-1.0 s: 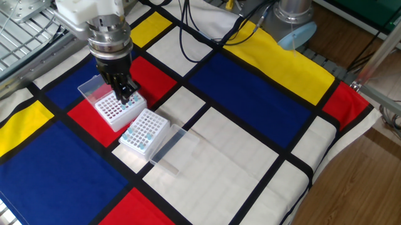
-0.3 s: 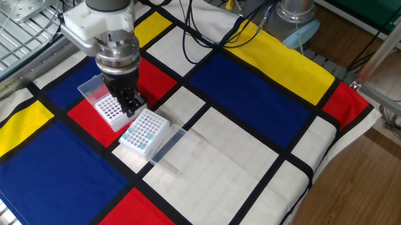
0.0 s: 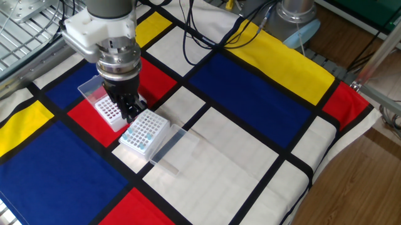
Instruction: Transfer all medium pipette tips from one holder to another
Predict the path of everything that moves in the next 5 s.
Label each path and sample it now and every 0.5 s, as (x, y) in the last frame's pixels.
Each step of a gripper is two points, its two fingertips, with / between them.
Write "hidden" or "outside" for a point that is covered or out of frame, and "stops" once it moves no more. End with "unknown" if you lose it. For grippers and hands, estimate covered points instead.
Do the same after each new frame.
gripper: (132, 121)/(126, 116) (132, 129)/(125, 123) (130, 135)/(123, 130) (129, 137)/(122, 132) (132, 134)/(125, 129) (135, 133)/(128, 127) (136, 131)/(129, 126) (135, 130)/(129, 125) (134, 128)/(129, 125) (132, 127)/(130, 125) (132, 126)/(130, 124)

